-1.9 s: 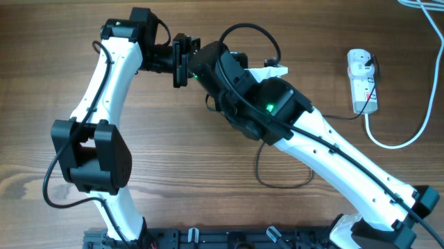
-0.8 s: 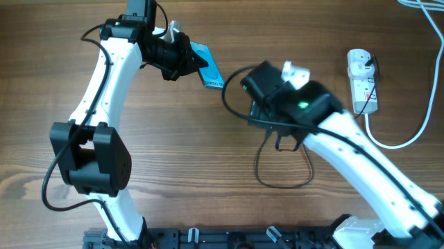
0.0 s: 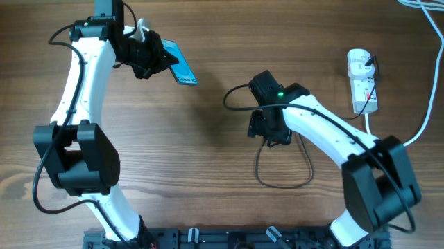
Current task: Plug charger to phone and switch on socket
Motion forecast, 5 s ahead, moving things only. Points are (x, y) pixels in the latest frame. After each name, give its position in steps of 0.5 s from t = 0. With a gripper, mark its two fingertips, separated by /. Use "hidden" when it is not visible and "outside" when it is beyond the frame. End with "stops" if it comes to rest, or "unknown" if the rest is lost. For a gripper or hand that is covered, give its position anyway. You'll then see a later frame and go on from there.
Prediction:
blue Galaxy phone: (179, 62) (179, 63) (179, 63) (179, 63) (179, 63) (179, 63) (179, 63) (179, 63) (180, 60) (188, 48) (206, 38)
robot's left gripper: (176, 63)/(177, 63) (176, 63)/(176, 63) (176, 64)/(176, 63) (176, 64)/(176, 64) (176, 64)/(176, 64) (176, 64)/(176, 64) (176, 64)/(176, 64) (176, 64)/(176, 64) (176, 64)/(176, 64) (187, 47)/(187, 47) (197, 29)/(197, 29)
robot's right gripper: (255, 133)/(276, 138) (260, 140)/(274, 143) (265, 140)/(272, 142) (267, 139)/(271, 140) (265, 137)/(269, 139) (261, 136)/(268, 138) (264, 137)/(268, 138) (263, 138)/(269, 139) (266, 139)/(267, 139) (257, 135)/(258, 135) (239, 118)/(240, 118)

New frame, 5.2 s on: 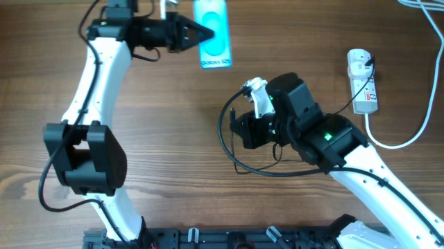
blue Galaxy phone: (213, 33) (235, 51) (237, 55) (243, 62) stops
black charger cable plug: (232, 116) (241, 113) (234, 106) (235, 103) stops
robot's left gripper: (215, 36)/(215, 36) (234, 51)/(234, 51) (236, 55)/(236, 55) (242, 63)/(242, 63) stops
robot's right gripper: (232, 126)/(233, 126) (242, 122)/(242, 122) (232, 115)/(233, 115) (234, 112)/(234, 112) stops

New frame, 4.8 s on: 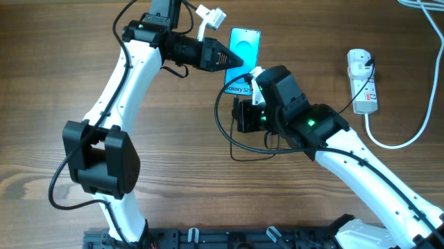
blue Galaxy phone: (242, 61) (242, 61) (242, 61) (242, 61) (243, 60) (242, 59) (240, 59) (226, 64) (225, 84) (226, 92) (225, 100)
black charger cable plug: (236, 102) (236, 102) (236, 102) (236, 101) (237, 100) (237, 99) (235, 99) (225, 99) (225, 114) (226, 122) (225, 128)
robot's left gripper: (241, 62)/(241, 62) (241, 62)/(241, 62) (241, 62)/(241, 62) (241, 62)/(241, 62) (241, 62)/(241, 62) (241, 61)/(241, 61) (239, 61)/(239, 61) (227, 66)/(227, 66) (225, 86)/(226, 85) (226, 95)/(228, 94) (223, 103)/(227, 101)
robot's right gripper: (235, 112)/(235, 112) (234, 111)/(235, 111) (234, 111)/(235, 111) (235, 111)/(235, 111) (236, 110)/(237, 110) (237, 108)/(238, 108) (234, 105)/(238, 104) (229, 100)/(258, 98) (230, 102)/(261, 101) stops

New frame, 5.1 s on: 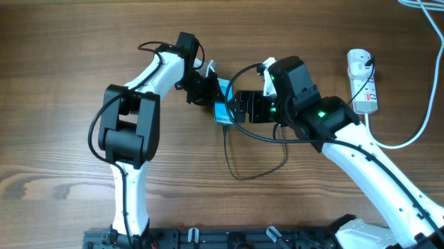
robot's left gripper: (221, 104)/(226, 102) (208, 103)/(230, 96) (167, 87)/(198, 80) (156, 66)/(189, 58) stops
robot's right gripper: (230, 104)/(262, 102) (254, 109)/(289, 114) (289, 93)/(322, 105) (403, 76)/(429, 103) (389, 78)/(410, 102) (375, 80)/(395, 103) (374, 78)/(394, 102) (373, 79)/(393, 102) (372, 79)/(392, 102) (372, 84)/(392, 107) (393, 83)/(419, 113)

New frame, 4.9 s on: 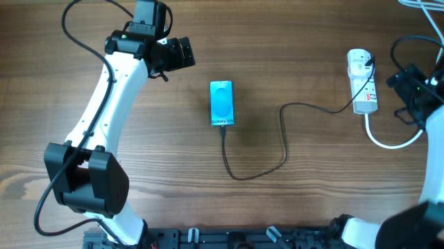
robot's right gripper: (397, 81)/(421, 110) (345, 116)/(377, 136) (342, 117)/(373, 136) (328, 122)/(363, 132) (315, 140)/(355, 131) (301, 138)/(339, 123) (295, 139)/(331, 123) (296, 138)/(332, 123) (301, 135)/(338, 123) stops

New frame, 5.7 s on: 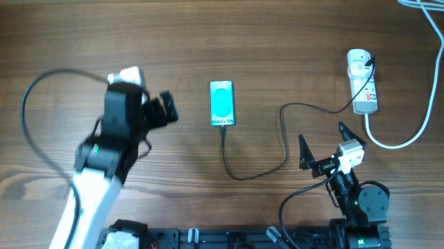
robot's left gripper: (135, 106)/(170, 98) (126, 137)/(162, 134) (126, 128)/(161, 127) (123, 125)/(158, 127) (121, 133)/(155, 131) stops

